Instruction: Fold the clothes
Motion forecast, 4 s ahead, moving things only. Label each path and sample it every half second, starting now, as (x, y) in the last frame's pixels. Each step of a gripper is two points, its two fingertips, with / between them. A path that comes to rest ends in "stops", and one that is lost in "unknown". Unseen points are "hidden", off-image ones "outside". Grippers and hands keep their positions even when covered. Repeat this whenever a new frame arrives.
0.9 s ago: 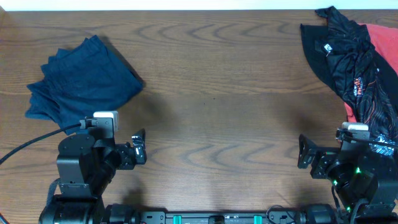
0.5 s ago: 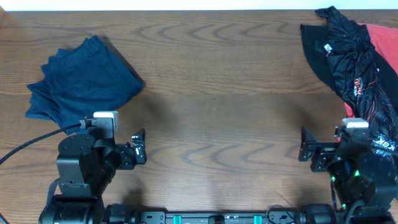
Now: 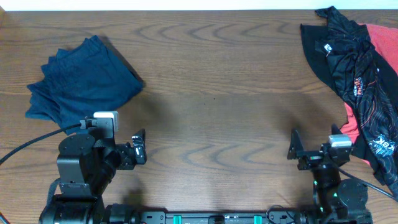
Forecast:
robot's left gripper: (109, 129)/(145, 131) (109, 129)/(145, 131) (109, 129)/(145, 131) (109, 129)/(145, 131) (109, 129)/(145, 131) (97, 137)/(134, 137) (105, 126)/(139, 126) stops
robot's right gripper: (294, 127)/(330, 125) (287, 126)/(322, 122) (287, 126)/(322, 122) stops

